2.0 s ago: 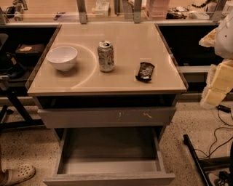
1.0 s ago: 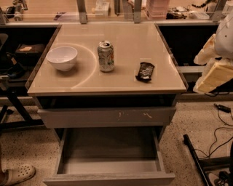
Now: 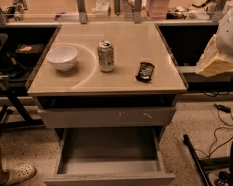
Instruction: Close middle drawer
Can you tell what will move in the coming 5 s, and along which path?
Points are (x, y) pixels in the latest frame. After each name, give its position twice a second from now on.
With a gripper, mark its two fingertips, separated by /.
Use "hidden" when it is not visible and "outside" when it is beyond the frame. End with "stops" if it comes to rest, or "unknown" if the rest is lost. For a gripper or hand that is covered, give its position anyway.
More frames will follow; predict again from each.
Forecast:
robot gripper: (197, 73)/(197, 66) (207, 100)/(207, 94) (210, 147)/(210, 139) (207, 155)/(208, 145) (201, 165)/(201, 159) (188, 181)/(188, 179) (178, 185)/(179, 185) (174, 185)/(175, 185) (162, 185)/(163, 185) (156, 185)/(158, 185) (153, 185)/(154, 185)

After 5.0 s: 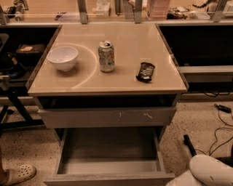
gray drawer: (109, 157) (109, 157) (109, 157) (109, 155) (110, 152) (110, 148) (110, 144) (110, 139) (110, 134) (110, 131) (110, 130)
robot gripper: (153, 185)/(154, 185) (149, 185)/(150, 185) (146, 185)/(145, 185) (146, 184)/(145, 180) (146, 179)/(145, 175) (144, 173)/(143, 169) (142, 167)/(142, 163) (140, 159)/(140, 155) (139, 151)/(138, 147) (136, 144)/(136, 140) (133, 137)/(133, 133)

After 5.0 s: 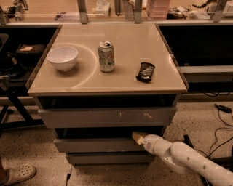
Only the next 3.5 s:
robot gripper: (133, 137)/(133, 133) (135, 138)/(135, 134) (140, 141)/(141, 137) (145, 143)/(146, 139) (144, 143)/(144, 140) (143, 144)/(143, 140) (141, 145)/(141, 142) (142, 147)/(143, 144)

